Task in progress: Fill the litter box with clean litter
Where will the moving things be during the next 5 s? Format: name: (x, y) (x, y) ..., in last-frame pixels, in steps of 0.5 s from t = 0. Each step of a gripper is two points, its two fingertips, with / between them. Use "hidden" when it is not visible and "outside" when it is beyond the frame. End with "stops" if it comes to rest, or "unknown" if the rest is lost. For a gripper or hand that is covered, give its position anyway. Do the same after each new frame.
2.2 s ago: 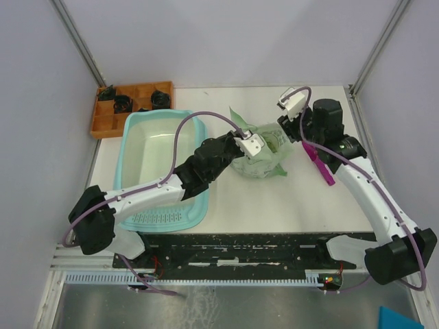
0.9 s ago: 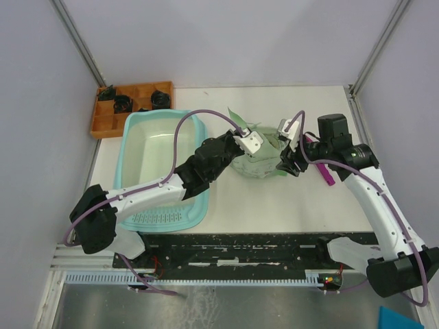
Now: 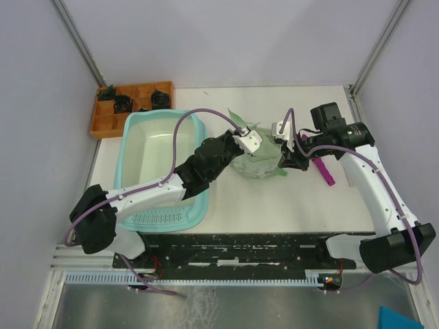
robot's left gripper: (240, 128)/(240, 128) (241, 128)/(241, 128) (242, 128)/(242, 128) (242, 128)/(242, 128) (242, 128)/(242, 128) (242, 128)/(242, 128) (245, 130)/(245, 130) (249, 132)/(249, 132) (251, 131)/(251, 131) (241, 134)/(241, 134) (236, 136)/(237, 137)
robot's right gripper: (278, 165)/(278, 165) (276, 171)/(277, 159) (272, 167)/(272, 167) (278, 164)/(279, 150) (274, 156)/(275, 143) (276, 158)/(276, 158) (274, 164)/(274, 164) (297, 150)/(305, 137) (327, 137)/(337, 134) (344, 168)/(353, 166) (328, 170)/(338, 165)

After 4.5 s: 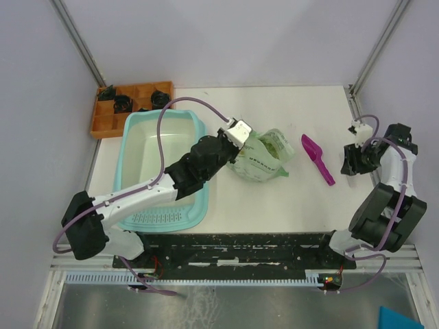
green litter bag: (261, 156) (259, 156) (257, 157) (255, 161) stops
magenta scoop: (317, 158) (317, 158) (317, 158) (317, 158) (317, 158) (318, 151) (311, 125) (286, 98) (260, 140) (258, 158) (256, 161)
robot's left gripper: (240, 135)/(240, 135) (236, 135)/(237, 136) (229, 126)/(238, 132) (222, 115)/(236, 122) (219, 112)/(233, 118) (212, 87)/(230, 93) (208, 73)/(227, 81) (206, 92)/(225, 101) (191, 111)/(208, 125) (213, 137)/(225, 151) (225, 130)/(233, 141)
robot's right gripper: (341, 171)/(351, 168) (328, 170)/(337, 165) (327, 172)/(336, 168) (326, 172)/(335, 168) (324, 171)/(333, 166) (321, 175)/(327, 171) (329, 132)/(332, 131) (289, 125)/(290, 121) (279, 161)/(279, 157) (276, 178)/(276, 174) (274, 180)/(274, 176)

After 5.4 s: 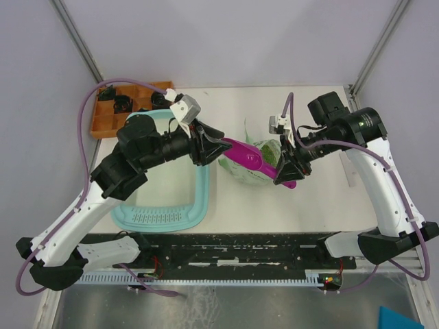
magenta scoop: (255, 161) (256, 161) (255, 162) (252, 160) (244, 143) (242, 115) (247, 96) (251, 88) (256, 90) (262, 90) (265, 90)
robot's left gripper: (225, 134)/(232, 144) (228, 140)/(232, 146) (231, 145)/(231, 146) (228, 146)/(228, 147) (220, 130)/(220, 131) (208, 114)/(208, 114) (217, 99)/(217, 99) (223, 95)/(223, 95) (228, 95)/(228, 95) (233, 94)/(233, 94) (236, 95)/(236, 95)
robot's right gripper: (273, 180)/(273, 176) (274, 180)/(274, 176) (275, 179)/(275, 175) (279, 181)/(281, 172) (279, 148)/(287, 138) (288, 84)/(293, 84) (284, 68)/(283, 71) (286, 77)/(284, 79) (287, 83)/(284, 84) (287, 88)/(284, 89) (287, 89)/(285, 90)

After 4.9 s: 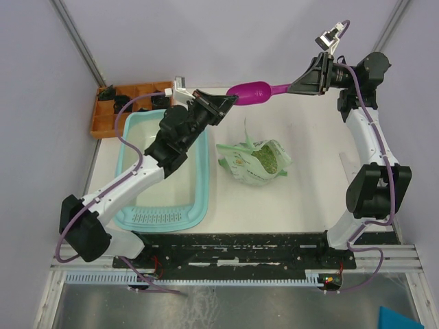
green litter bag: (254, 162) (254, 162) (254, 162) (254, 162) (254, 162) (254, 162) (254, 162) (254, 162) (254, 162) (255, 160) (256, 151)
magenta scoop: (263, 90) (267, 90) (269, 91) (271, 100) (280, 107) (324, 28) (353, 87) (341, 125) (321, 131) (320, 123) (313, 121)
robot's left gripper: (235, 95)/(235, 95) (239, 94)/(239, 94) (234, 94)/(240, 90) (211, 92)/(226, 99) (212, 101)/(225, 111) (196, 97)/(211, 106) (208, 102)/(221, 118) (228, 116)/(235, 135) (231, 131)/(235, 149) (230, 145)/(232, 150) (242, 128)/(242, 128)
robot's right gripper: (287, 89)/(285, 90) (286, 89)/(285, 90) (286, 89)/(285, 90) (290, 96)/(289, 97) (307, 107)/(305, 105) (349, 33)/(351, 27) (364, 83)/(369, 84) (346, 124)/(351, 124) (330, 129)/(334, 129) (330, 121)/(334, 121) (325, 120)/(329, 119)

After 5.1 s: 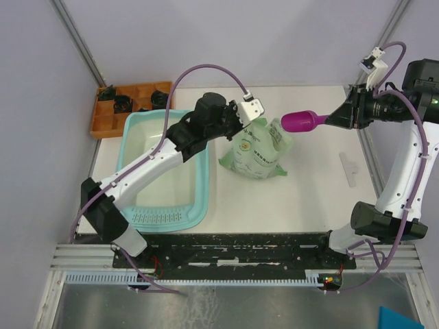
green litter bag: (257, 150) (258, 146) (260, 141) (262, 137) (263, 136) (263, 136) (262, 136) (262, 135) (260, 135) (255, 133) (249, 135)
magenta scoop: (312, 121) (304, 123) (296, 125) (287, 127) (280, 126) (282, 128) (281, 128) (279, 129) (277, 129) hidden hidden
robot's left gripper: (246, 120)/(246, 120) (258, 106)/(258, 106) (253, 102)/(253, 102) (245, 102)/(245, 102) (250, 96)/(250, 96) (245, 100)/(245, 100) stops
robot's right gripper: (325, 119)/(329, 118) (320, 128)/(323, 128) (318, 125)/(321, 125) (295, 120)/(299, 119) (277, 129)/(282, 128) (284, 127)/(289, 125) (282, 128)/(287, 127) (277, 131)/(281, 130) (273, 132)/(278, 131) (267, 131)/(271, 130) (261, 134)/(264, 133)

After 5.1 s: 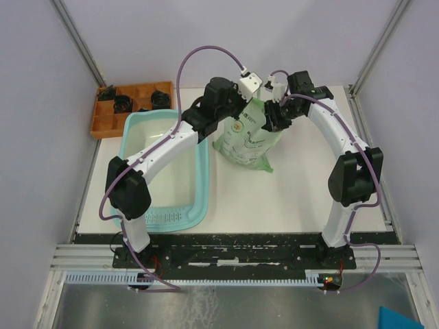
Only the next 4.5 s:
green litter bag: (248, 135) (244, 140) (242, 143) (241, 145) (238, 149) (237, 152) stops
magenta scoop: hidden hidden hidden hidden (250, 147) (256, 145) (261, 146) (263, 146) (264, 144) (263, 141)
robot's left gripper: (246, 100)/(246, 100) (245, 104)/(245, 104) (245, 110)/(245, 110) (241, 104)/(242, 106) (233, 89)/(238, 94) (228, 90)/(234, 95) (216, 89)/(223, 93) (210, 92)/(217, 96) (209, 94)/(216, 98) (203, 92)/(210, 95)
robot's right gripper: (260, 135)/(264, 134) (256, 140)/(260, 139) (254, 144)/(257, 144) (257, 143)/(260, 144) (257, 143)/(258, 145) (267, 141)/(269, 143) (274, 139)/(276, 141) (278, 141)/(279, 143) (281, 140)/(282, 141) (281, 136)/(282, 138)

